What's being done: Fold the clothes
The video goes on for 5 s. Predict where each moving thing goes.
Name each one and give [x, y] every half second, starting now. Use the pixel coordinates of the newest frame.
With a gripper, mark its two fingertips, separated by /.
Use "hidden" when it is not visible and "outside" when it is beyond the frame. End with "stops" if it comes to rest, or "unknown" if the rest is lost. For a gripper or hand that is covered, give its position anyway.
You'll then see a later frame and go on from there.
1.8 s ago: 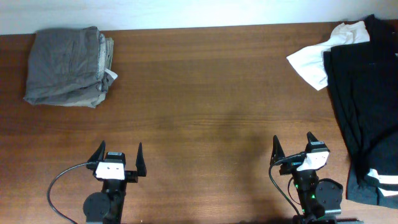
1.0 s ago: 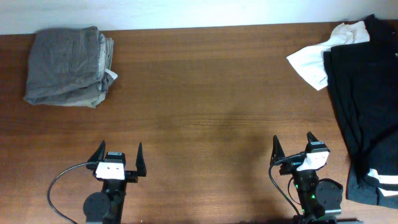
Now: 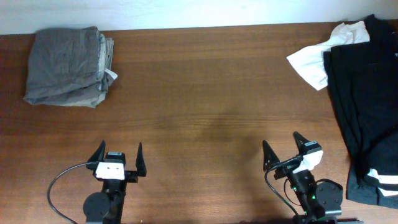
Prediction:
black shorts: [368, 109] [368, 109] [368, 109] [368, 109] [368, 109] [368, 109] [368, 109] [370, 109] [374, 107] [349, 100] [277, 102]
robot's right gripper: [266, 141]/[294, 133] [265, 143]/[290, 128] [284, 68]/[320, 66] [317, 56]/[350, 53] [325, 68]/[350, 67] [322, 68]/[343, 69] [331, 68]/[353, 73] [341, 70]/[341, 70] [354, 57]/[355, 57] [344, 37]/[344, 37] [217, 56]/[218, 56]

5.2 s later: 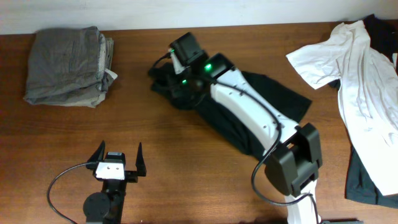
black shorts: [239, 106] [206, 122] [199, 126] [199, 126] [199, 126] [199, 126] [199, 126] [200, 126] [205, 128] stops
robot's left gripper: [105, 142]/[139, 144] [105, 142]/[139, 144] [105, 142]/[139, 144] [110, 135]/[145, 142] [122, 96]/[152, 103] [106, 118]/[133, 115] [109, 125]/[134, 121] [110, 128]/[136, 124] [110, 131]/[136, 127] [114, 125]/[139, 121] [114, 125]/[139, 121]
robot's right gripper: [175, 85]/[175, 85] [145, 105]/[168, 97] [241, 85]/[270, 95] [279, 114]/[313, 127] [261, 153]/[292, 164] [243, 161]/[263, 170] [242, 157]/[261, 161] [237, 163]/[250, 164] [271, 162]/[274, 162] [275, 105]/[301, 117] [271, 101]/[288, 110]

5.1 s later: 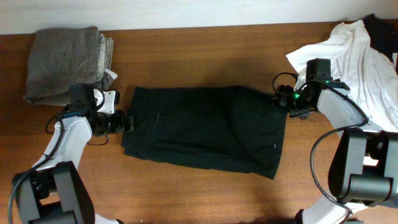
black shorts: [206, 129] [206, 129] [213, 126] [219, 123] [220, 122] [219, 122] stops
robot's left gripper: [114, 125]/[139, 121] [114, 125]/[139, 121] [114, 125]/[139, 121] [129, 103]/[149, 102] [166, 117]/[166, 117] [157, 135]/[157, 135] [131, 142]/[131, 142] [158, 130]/[158, 130] [143, 142]/[143, 142] [136, 100]/[136, 100] [160, 111]/[160, 111]
robot's right gripper: [271, 101]/[288, 109] [275, 107]/[280, 109] [296, 89]/[296, 89] [298, 87]/[306, 91] [257, 129]/[257, 129] [258, 157]/[258, 157] [275, 140]/[275, 140] [289, 148]/[289, 148] [289, 154]/[289, 154] [288, 101]/[291, 103] [278, 107]/[278, 107]

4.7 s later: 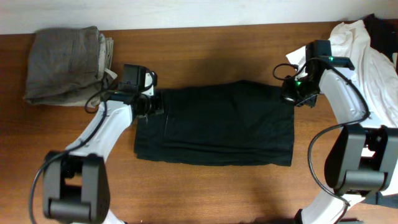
black shorts: [216, 124] [217, 124] [218, 123] [220, 123] [224, 123] [228, 122] [228, 122] [230, 122] [216, 115] [197, 105] [205, 103]
robot's left gripper: [160, 105]/[160, 105] [156, 110]/[156, 110] [146, 86]/[146, 86] [181, 99]/[181, 99] [162, 92]/[162, 92] [127, 100]/[153, 101] [139, 113]/[162, 114] [158, 119]/[169, 119] [165, 121]/[166, 121] [126, 98]/[126, 98] [180, 83]/[180, 83]
robot's right gripper: [284, 101]/[285, 101] [278, 112]/[278, 112] [279, 86]/[282, 87] [234, 89]/[237, 90] [265, 73]/[266, 74] [261, 49]/[292, 57] [293, 96]/[333, 102] [294, 96]/[334, 103] [294, 97]/[334, 103] [274, 91]/[308, 97] [241, 118]/[253, 121]

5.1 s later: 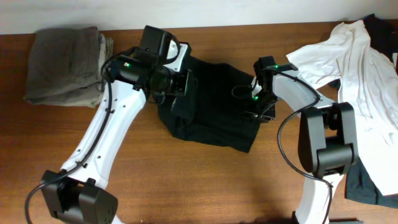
black shorts: [210, 103] [194, 95] [185, 96] [196, 101] [201, 103] [201, 103] [201, 103] [205, 103] [205, 103] [202, 103] [209, 102]
robot's left gripper: [188, 84]/[188, 84] [154, 80]/[155, 80] [157, 66]/[158, 66] [202, 87]/[202, 87] [202, 94]/[222, 105] [195, 106]/[195, 106] [205, 121]/[205, 121] [198, 129]/[199, 129] [172, 104]/[172, 104] [159, 121]/[159, 121] [155, 79]/[178, 80]
robot's right gripper: [241, 120]/[252, 122] [237, 117]/[245, 119] [212, 117]/[223, 119] [225, 114]/[239, 120] [264, 95]/[276, 103] [223, 76]/[228, 77] [224, 86]/[224, 86] [250, 74]/[250, 74] [212, 84]/[212, 84] [218, 135]/[218, 135] [221, 106]/[249, 105]

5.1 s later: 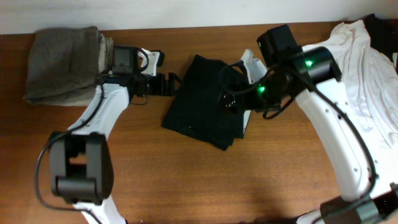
black shorts: [210, 102] [210, 102] [208, 100] [157, 72] [112, 47] [86, 39] [73, 39] [72, 50] stops
robot's left gripper: [161, 82]/[183, 83] [183, 93]/[203, 96] [192, 97]/[192, 97] [138, 57]/[138, 57] [100, 31]/[101, 31] [77, 23]/[78, 23] [55, 18]/[56, 19] [26, 42]/[45, 40] [54, 25]/[54, 25] [55, 52]/[56, 52] [99, 43]/[101, 43]
robot's right gripper: [219, 110]/[247, 107] [209, 123]/[237, 116] [210, 125]/[238, 118] [213, 128]/[242, 121] [215, 131]/[244, 124] [215, 131]/[244, 124] [216, 132]/[245, 126] [218, 135]/[248, 130] [217, 134]/[247, 130] [211, 139]/[242, 132] [212, 137]/[243, 130]

